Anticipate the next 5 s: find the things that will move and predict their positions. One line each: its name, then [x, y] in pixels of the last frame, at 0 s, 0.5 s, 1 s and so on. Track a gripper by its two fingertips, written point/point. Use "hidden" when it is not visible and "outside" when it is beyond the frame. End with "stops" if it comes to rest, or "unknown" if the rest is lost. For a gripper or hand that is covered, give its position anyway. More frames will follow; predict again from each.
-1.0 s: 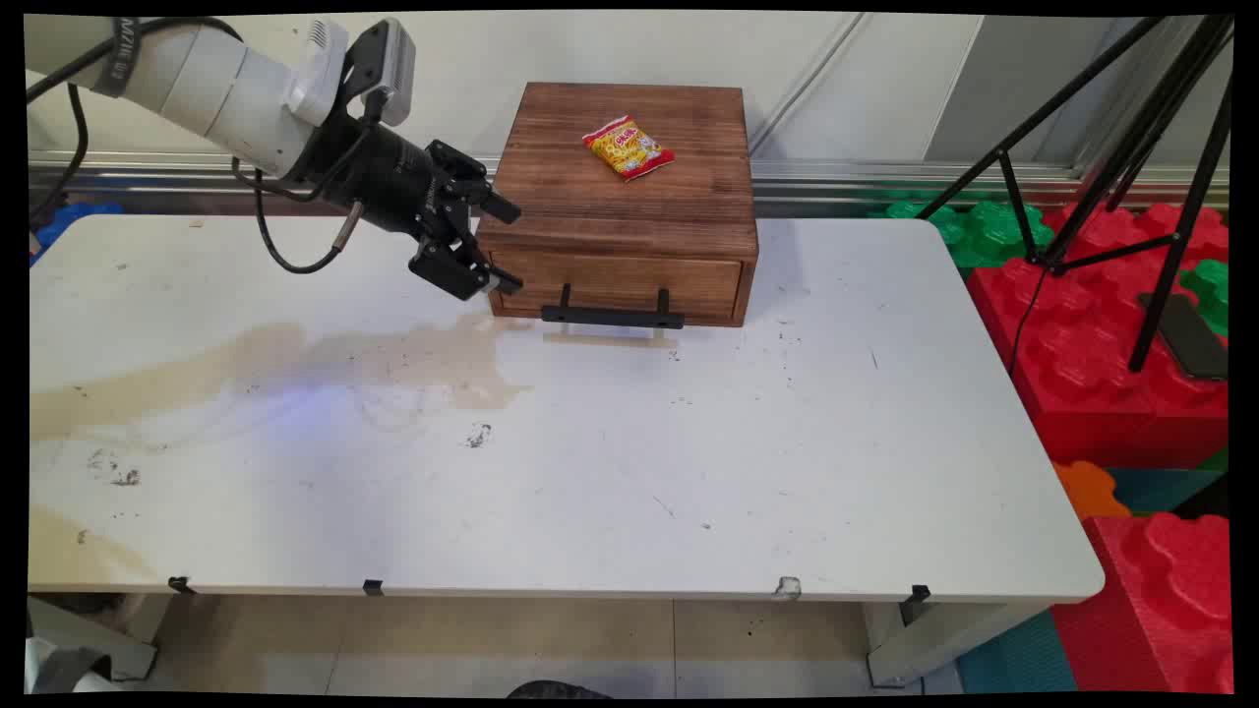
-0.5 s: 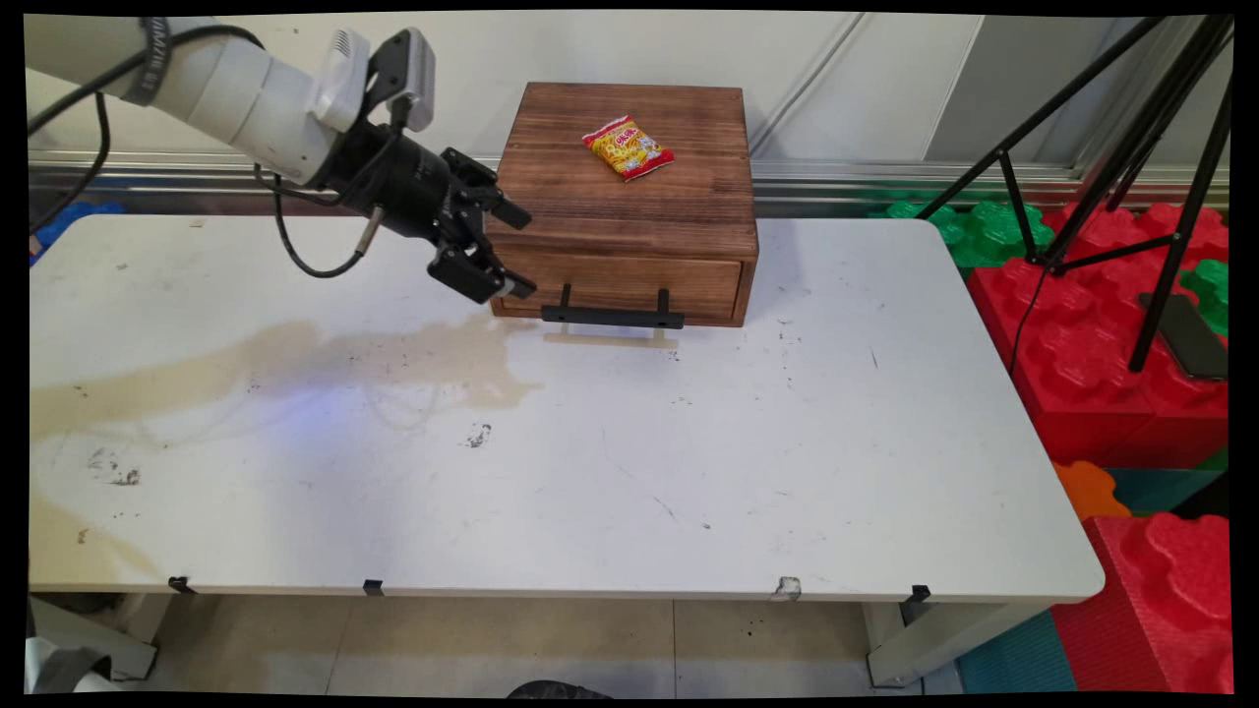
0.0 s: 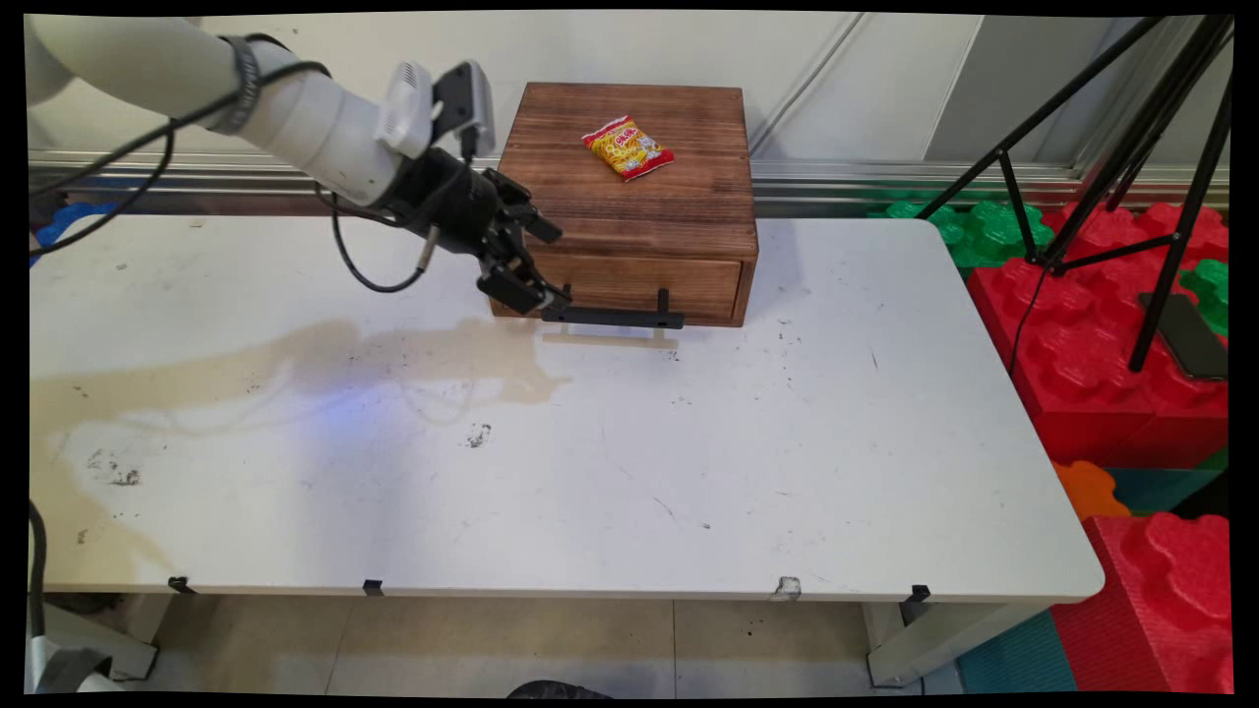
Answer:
wooden drawer with black handle: [622, 220] [622, 220] [622, 220] [622, 220] [622, 220] [622, 220] [621, 227] [620, 240] [620, 251] [619, 266] [617, 287]
black two-finger gripper: [559, 234]/[569, 301] [577, 267]/[589, 330] [590, 289]/[599, 352] [602, 299]/[606, 364] [610, 304]/[611, 369] [616, 308]/[615, 372] [622, 315]/[620, 382] [625, 330]/[623, 398] [624, 348]/[621, 418] [622, 369]/[617, 442] [618, 396]/[611, 473]

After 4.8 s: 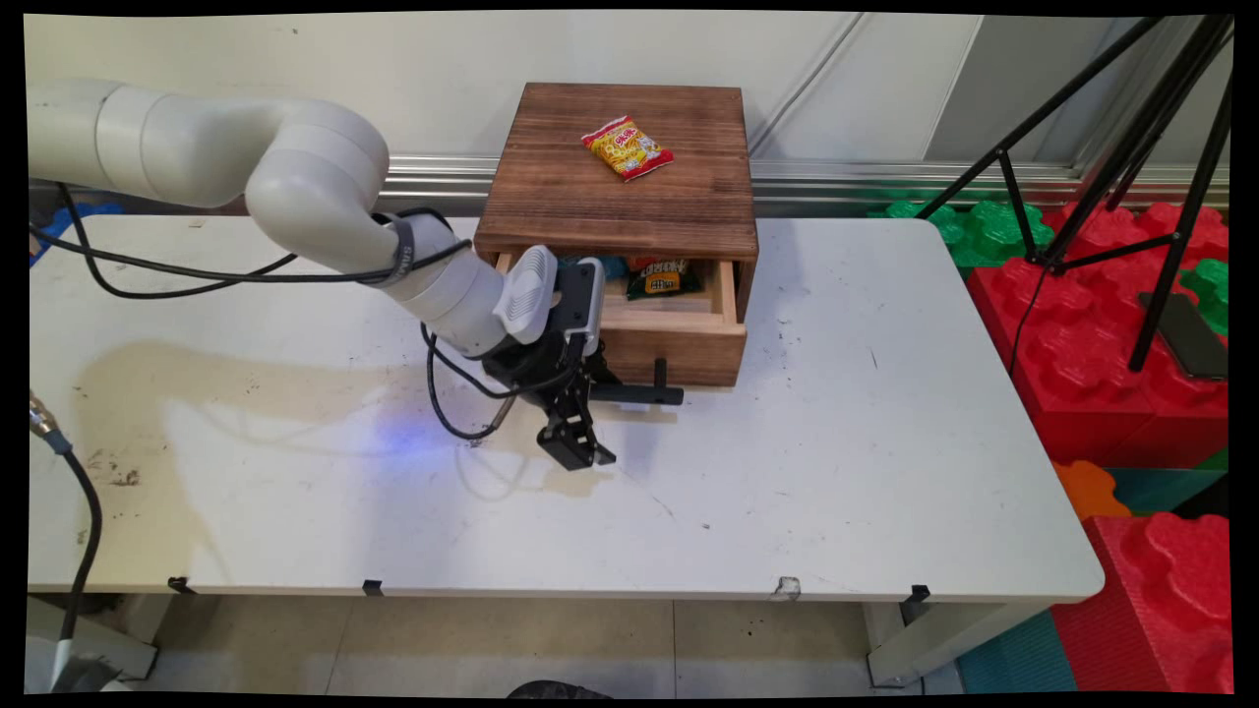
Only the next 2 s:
wooden drawer with black handle: [618, 277] [616, 300] [615, 324] [613, 347] [612, 371]
black two-finger gripper: [620, 384]/[614, 458] [615, 415]/[607, 495] [610, 447]/[600, 531] [605, 478]/[593, 568] [599, 509]/[585, 603]

